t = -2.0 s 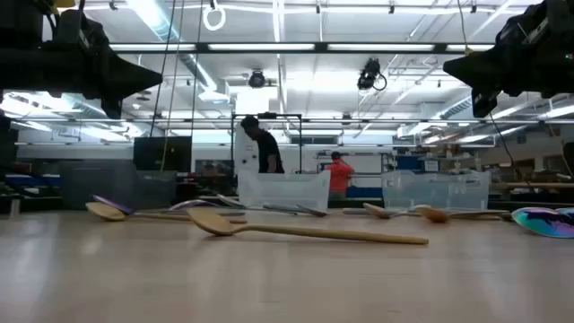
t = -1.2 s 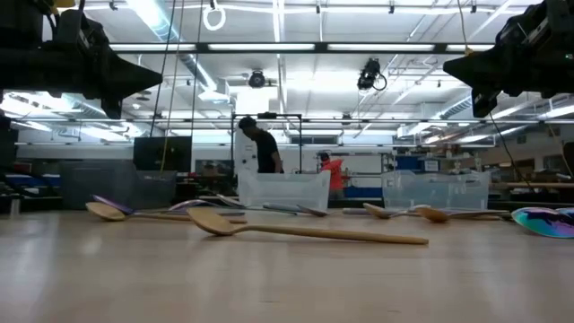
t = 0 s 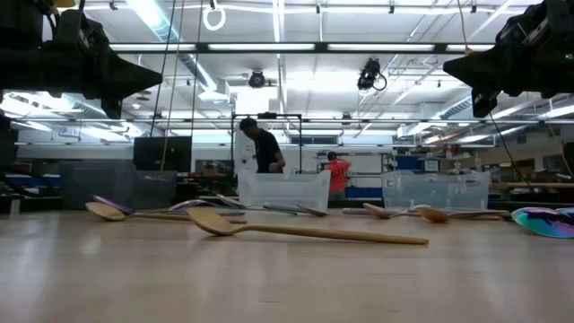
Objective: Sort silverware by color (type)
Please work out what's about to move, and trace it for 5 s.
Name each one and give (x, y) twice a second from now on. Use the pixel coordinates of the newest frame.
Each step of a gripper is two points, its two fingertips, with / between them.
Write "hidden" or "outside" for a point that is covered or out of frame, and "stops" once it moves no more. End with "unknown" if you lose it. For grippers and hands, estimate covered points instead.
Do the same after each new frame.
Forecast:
robot's left gripper: (162, 81)/(162, 79) (158, 69)/(159, 67) (152, 55)/(152, 53) (149, 49)/(149, 47) (142, 48)/(142, 47) (160, 49)/(160, 48) (199, 60)/(200, 58) (211, 68)/(215, 60) (207, 62)/(213, 50) stops
robot's right gripper: (442, 70)/(441, 71) (442, 70)/(441, 71) (444, 43)/(444, 44) (469, 12)/(468, 14) (472, 42)/(472, 44) (470, 39)/(470, 40) (439, 54)/(439, 55) (411, 100)/(411, 101) (398, 137)/(404, 146) (415, 176)/(418, 182) (427, 207)/(427, 209)

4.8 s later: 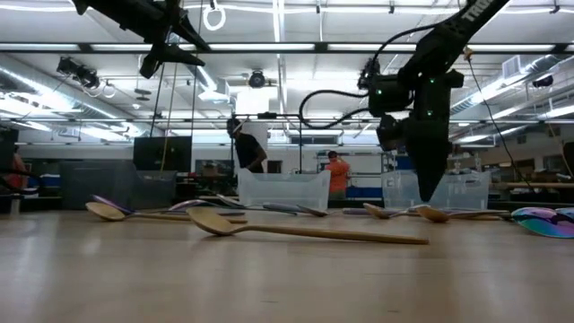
silver spoon with gray handle: (424, 211) (424, 211) (424, 211) (425, 210) (422, 204) (400, 174) (376, 144) (348, 130) (319, 121) (289, 135) (285, 152)
robot's left gripper: (205, 65)/(212, 53) (205, 65)/(212, 53) (205, 65)/(212, 53) (205, 65)/(212, 53) (205, 65)/(212, 52) (206, 65)/(212, 52) (216, 40)/(221, 26) (216, 44)/(221, 30) (200, 54)/(206, 40) (197, 60)/(203, 49) (196, 61)/(203, 50)
robot's right gripper: (425, 199)/(426, 202) (433, 217)/(433, 217) (434, 221)/(434, 221) (435, 212)/(435, 211) (437, 209)/(437, 209) (408, 179)/(408, 179) (387, 143)/(387, 144) (368, 121)/(368, 122) (320, 121)/(321, 121) (290, 138)/(290, 139) (288, 158)/(288, 159)

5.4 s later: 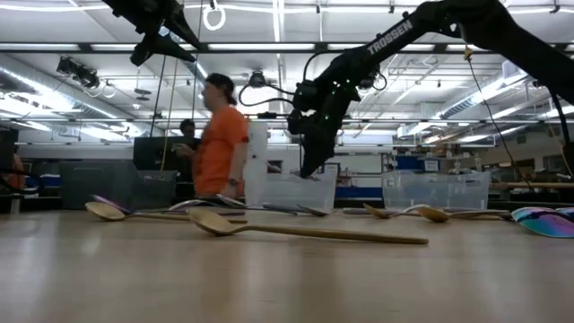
silver spoon with gray handle: (295, 173) (304, 185) (312, 196) (316, 201) stops
clear plastic bin: (290, 190) (301, 190) (311, 189) stops
robot's left gripper: (196, 61)/(203, 50) (196, 61)/(204, 50) (197, 61)/(204, 49) (197, 61)/(204, 49) (196, 61)/(203, 50) (196, 58)/(202, 46) (199, 62)/(206, 50) (205, 68)/(212, 56) stops
robot's right gripper: (304, 176)/(305, 177) (320, 189)/(321, 190) (317, 189)/(319, 190) (315, 177)/(318, 180) (300, 146)/(303, 151) (305, 124)/(307, 129) (341, 169)/(339, 173) (340, 187)/(336, 188) (347, 205)/(342, 205) (348, 218)/(343, 216) (347, 218)/(345, 218)

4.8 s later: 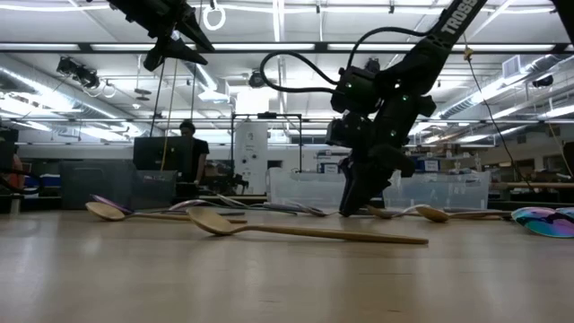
silver spoon with gray handle: (345, 212) (340, 204) (317, 176) (299, 149) (295, 143) (303, 170) (308, 185) (309, 192) (310, 200) stops
robot's left gripper: (208, 64)/(215, 52) (210, 56)/(216, 42) (220, 31)/(224, 17) (220, 31)/(224, 18) (218, 33)/(224, 21) (213, 39)/(220, 29) (213, 39)/(220, 29) (212, 43)/(219, 33) (211, 44)/(218, 34) (205, 54)/(213, 45) (203, 57)/(211, 48)
robot's right gripper: (349, 220)/(347, 219) (331, 204)/(330, 204) (301, 169)/(300, 170) (283, 137)/(283, 138) (290, 137)/(291, 138) (298, 163)/(299, 163) (311, 189)/(312, 189) (311, 190)/(313, 192) (306, 184)/(309, 185) (297, 165)/(300, 168) (314, 163)/(315, 167)

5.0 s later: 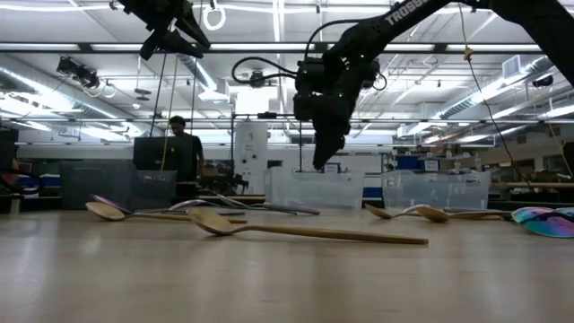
iridescent rainbow spoon: (543, 222) (543, 222) (543, 222) (543, 222) (543, 222) (543, 222) (543, 222) (543, 222) (543, 222) (541, 222) (530, 219)
robot's left gripper: (203, 57)/(211, 48) (204, 57)/(211, 47) (210, 47)/(215, 35) (210, 47)/(215, 34) (212, 44)/(218, 31) (221, 38)/(229, 24) (260, 18)/outside (257, 9)/outside (252, 2)/outside outside outside
robot's right gripper: (317, 163)/(318, 167) (331, 149)/(332, 153) (385, 148)/(378, 154) (462, 155)/(452, 163) (466, 139)/(455, 147) (481, 136)/(467, 142) (511, 156)/(490, 161) (542, 179)/(502, 184) (542, 207)/(502, 206) (559, 234)/(525, 231) (533, 230)/(530, 230)

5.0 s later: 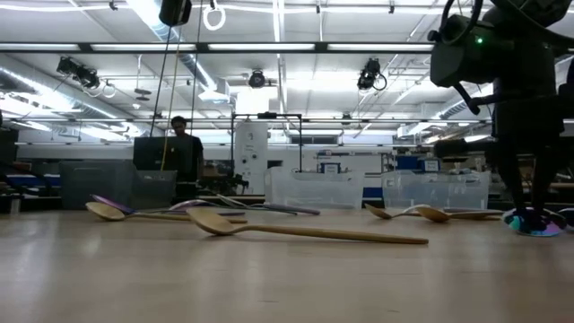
iridescent rainbow spoon: (534, 222) (474, 187) (434, 170) (403, 153) (395, 140) (391, 140) (417, 153) (429, 175) (418, 191) (408, 193) (407, 199)
clear plastic bin: (436, 190) (436, 190) (436, 190) (436, 190) (436, 190) (436, 190) (436, 190) (434, 190) (428, 190) (418, 190) (416, 190)
robot's left gripper: outside outside (242, 21)/outside (241, 46)/(251, 29) (238, 65)/(244, 51) (233, 69)/(238, 57) (234, 60)/(239, 50) stops
robot's right gripper: (535, 232)/(531, 231) (483, 201)/(480, 201) (447, 180)/(444, 180) (412, 161)/(410, 161) (409, 147)/(407, 146) (402, 146)/(401, 146) (425, 159)/(425, 159) (441, 171)/(441, 170) (427, 190)/(426, 190) (415, 192)/(414, 191) (415, 191)/(413, 189)

